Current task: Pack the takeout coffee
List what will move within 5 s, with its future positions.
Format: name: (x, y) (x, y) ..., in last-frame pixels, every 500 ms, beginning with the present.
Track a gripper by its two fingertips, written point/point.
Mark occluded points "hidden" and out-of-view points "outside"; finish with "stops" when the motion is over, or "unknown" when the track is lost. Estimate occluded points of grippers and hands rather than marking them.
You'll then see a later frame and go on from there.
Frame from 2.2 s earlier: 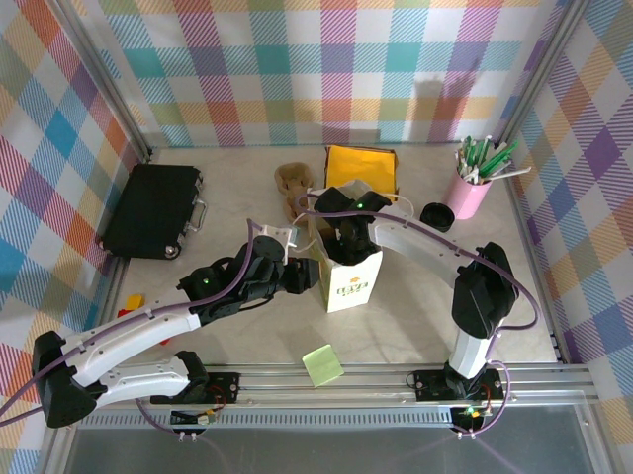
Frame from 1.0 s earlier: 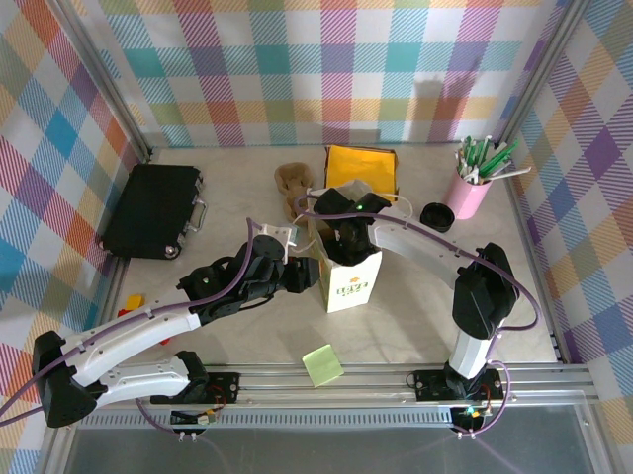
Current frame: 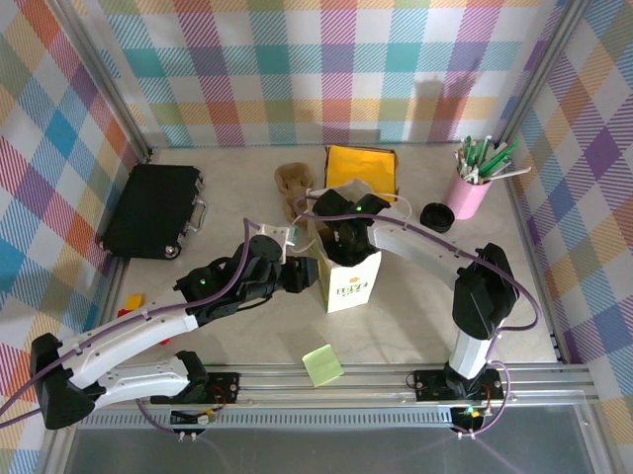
robot's left gripper: (303, 263)/(317, 265) (302, 263)/(316, 264) (302, 263)/(316, 264) (302, 262)/(316, 264) (302, 262)/(316, 264) (302, 262)/(316, 263) (302, 262)/(316, 263) (302, 262)/(316, 264) (302, 262)/(316, 264) (301, 262)/(315, 263) (281, 238)/(298, 240)
robot's right gripper: (333, 271)/(356, 266) (332, 268)/(355, 263) (331, 268)/(356, 262) (330, 268)/(360, 261) (329, 262)/(360, 255) (329, 256)/(361, 249) (327, 243)/(360, 238) (325, 232)/(359, 228) (326, 222)/(361, 218) (351, 199)/(387, 197) (435, 170)/(471, 176)

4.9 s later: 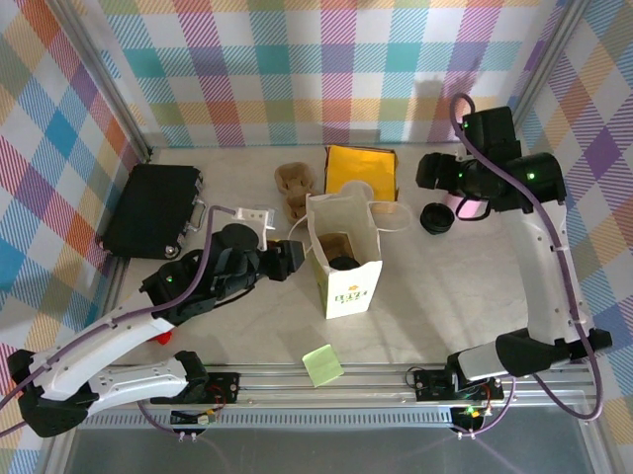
green wrapped straw: hidden hidden (471, 172) (471, 172) (471, 172) (470, 172) (470, 172) (475, 161) (482, 145) (486, 125) (425, 166)
robot's left gripper: (286, 244)/(302, 246) (265, 225)/(283, 228) (273, 223)/(291, 227) (276, 223)/(294, 228) (280, 225)/(298, 230) (283, 224)/(301, 230) stops
robot's right gripper: (426, 173)/(462, 180) (471, 156)/(498, 163) (476, 151)/(492, 157) (475, 141)/(487, 145) (474, 145)/(482, 148) (475, 146)/(479, 148) (477, 147)/(478, 147) (492, 125)/(493, 126) (506, 107)/(507, 107) (510, 96)/(511, 96) (444, 119)/(445, 119)

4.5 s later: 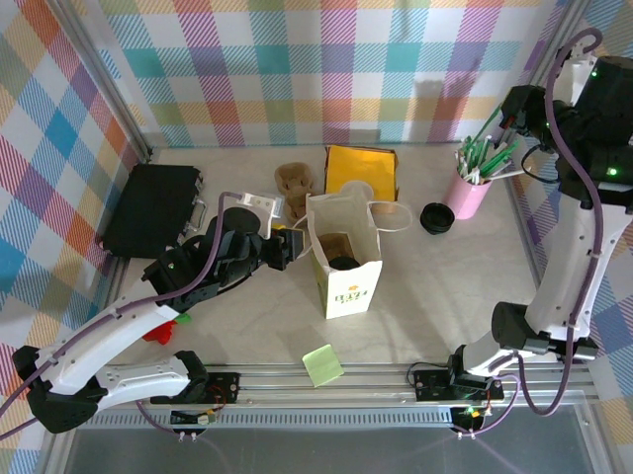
green wrapped straw: (486, 125) (425, 166) (364, 207) (341, 225) (330, 234) (336, 233) stops
robot's right gripper: (511, 96)/(512, 96) (446, 118)/(447, 118) (378, 173)/(378, 173) (353, 196)/(354, 196) (334, 199)/(347, 196) (376, 130)/(398, 129) (376, 148)/(396, 148) (368, 161)/(390, 162) (364, 174)/(386, 175) (368, 180)/(383, 181) (373, 175)/(376, 175)

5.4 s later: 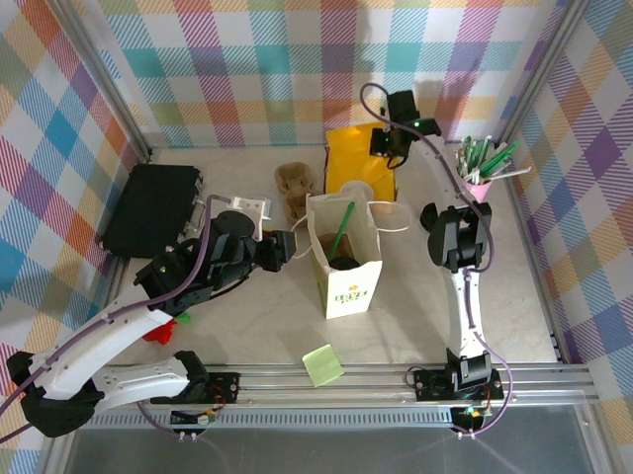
yellow napkin: (359, 158) (345, 179) (331, 201) (327, 216) (340, 224) (348, 231) (349, 235) stops
robot's left gripper: (278, 233)/(292, 235) (280, 232)/(294, 234) (281, 230)/(295, 232) (277, 230)/(291, 232) (274, 232)/(288, 234) (271, 235)/(285, 237) (268, 234)/(283, 237) (238, 212)/(269, 215) (170, 210)/(212, 197) (169, 237)/(205, 224) (188, 231)/(223, 225)
robot's right gripper: (378, 148)/(379, 148) (392, 112)/(392, 112) (360, 176)/(360, 176) (342, 213)/(343, 213) (359, 233)/(360, 233) (351, 224)/(364, 221) (327, 218)/(343, 216) (378, 184)/(410, 179) (461, 211)/(500, 227) (440, 238)/(475, 246) (420, 231)/(452, 232)

